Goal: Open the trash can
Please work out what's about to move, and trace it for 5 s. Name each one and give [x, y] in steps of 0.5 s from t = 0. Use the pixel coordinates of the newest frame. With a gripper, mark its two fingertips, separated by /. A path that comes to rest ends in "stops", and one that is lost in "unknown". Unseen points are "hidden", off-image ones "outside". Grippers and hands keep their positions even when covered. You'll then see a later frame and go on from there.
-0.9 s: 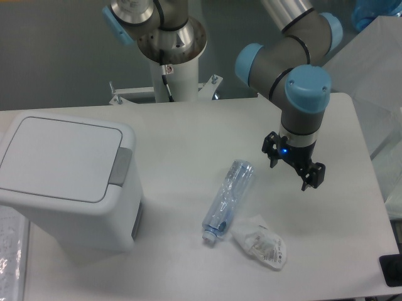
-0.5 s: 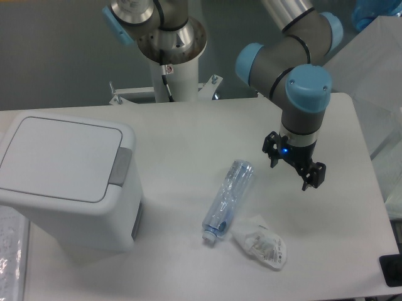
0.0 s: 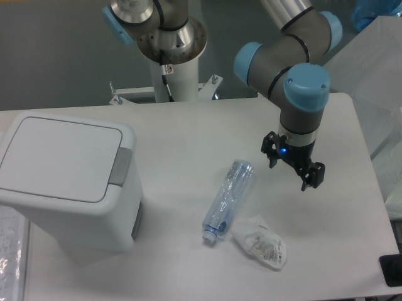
gripper: [304, 186]/[274, 165] [294, 196]/[257, 182] [272, 205]/[231, 194] [234, 201]/[186, 187] [185, 189]/[140, 170] [158, 187]/[115, 166] [157, 190]/[115, 169] [162, 190]/[119, 170] [164, 192]/[122, 171] [164, 193]/[122, 173] [169, 191]/[126, 171]

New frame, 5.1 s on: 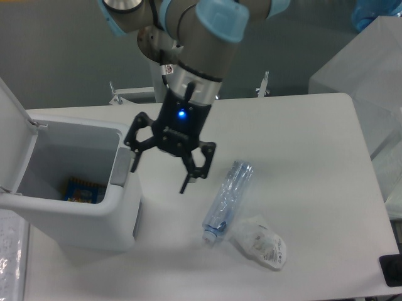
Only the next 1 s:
gripper: [177, 189]/[133, 170] [236, 188]/[191, 173] [280, 208]/[241, 196]

